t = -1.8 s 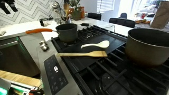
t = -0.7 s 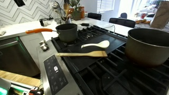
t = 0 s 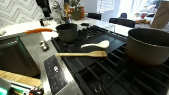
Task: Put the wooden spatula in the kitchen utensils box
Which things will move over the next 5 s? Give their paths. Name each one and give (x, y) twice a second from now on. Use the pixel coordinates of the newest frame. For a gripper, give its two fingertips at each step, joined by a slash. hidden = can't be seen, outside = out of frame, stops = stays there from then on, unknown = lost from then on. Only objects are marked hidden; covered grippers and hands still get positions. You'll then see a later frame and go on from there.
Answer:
wooden spatula: (82, 54) (82, 54) (82, 54) (82, 54) (82, 54) (82, 54) (82, 54) (82, 54) (82, 54) (82, 53) (80, 42)
gripper: (48, 17)/(49, 14) (57, 23)/(59, 19) (60, 29)/(62, 23) (66, 49)/(68, 39) (75, 54)/(76, 43) (75, 56)/(76, 45) (76, 61)/(78, 51) (79, 60)/(80, 53) (80, 58)/(81, 53) (81, 56)/(81, 54) (80, 48)/(80, 45)

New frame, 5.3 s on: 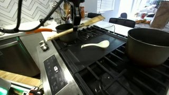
wooden spatula: (77, 28) (68, 22) (60, 15) (54, 9) (53, 5) (57, 4) (59, 7) (61, 10) (61, 11) (62, 12) (63, 14)
gripper: (75, 32)/(74, 29) (64, 11)/(63, 10) (58, 8)/(56, 7) (58, 7)/(56, 7) outside outside outside (61, 3)/(59, 3) (62, 5)/(60, 5) (63, 4)/(61, 4) (64, 7)/(62, 7)

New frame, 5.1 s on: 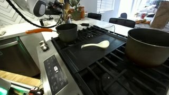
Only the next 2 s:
gripper: (64, 8)/(62, 8) (65, 10)/(62, 10) (62, 6)/(54, 7) (61, 3)/(54, 5) (47, 3)/(40, 6)

